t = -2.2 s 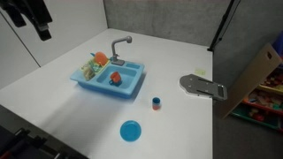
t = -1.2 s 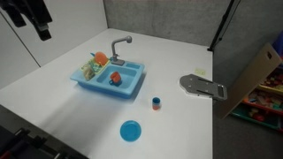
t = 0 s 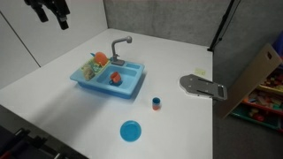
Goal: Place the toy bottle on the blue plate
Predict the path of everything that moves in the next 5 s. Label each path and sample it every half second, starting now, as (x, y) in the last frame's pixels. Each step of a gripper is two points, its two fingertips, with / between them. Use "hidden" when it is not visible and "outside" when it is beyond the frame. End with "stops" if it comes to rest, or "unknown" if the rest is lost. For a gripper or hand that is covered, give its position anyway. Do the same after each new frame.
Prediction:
beige toy bottle: (88, 72) (88, 72) (88, 72) (88, 72) (88, 72) (88, 72) (88, 72) (88, 72) (88, 72) (89, 66) (92, 58)
gripper: (64, 30)/(46, 23) (72, 34)/(57, 30) (76, 43)/(61, 39) (82, 51)/(67, 48) (86, 59)/(72, 55) (88, 64)/(75, 60) (91, 66)/(79, 63) (91, 68)/(80, 64) (89, 69)/(85, 68) (90, 64)/(87, 63) (92, 53)/(88, 52)

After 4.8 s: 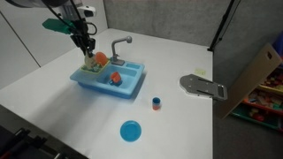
beige toy bottle: (90, 61) (94, 53) (104, 51) (116, 56) (125, 65) (132, 79) (136, 91) (136, 99) (135, 101) (134, 108) (133, 117)
gripper: (91, 57)/(87, 56) (94, 48)/(90, 46) (105, 46)/(101, 44) (117, 50)/(113, 47) (127, 58)/(124, 55) (135, 73)/(131, 69) (138, 89)/(134, 84) (139, 100)/(136, 94) (138, 100)/(135, 95) (135, 107)/(133, 102) (134, 116)/(132, 111)

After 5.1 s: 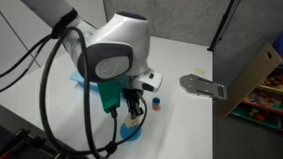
beige toy bottle: (132, 120) (130, 124) (129, 126) stops
gripper: (134, 118)/(131, 113) (131, 124)/(129, 119) (130, 124)/(127, 119) (131, 127)/(127, 118) (133, 126)/(125, 110) (129, 117)/(120, 102) (123, 98)/(113, 87) (111, 80)/(101, 71) (96, 63)/(83, 56) (80, 44)/(61, 38) (63, 20)/(42, 16)

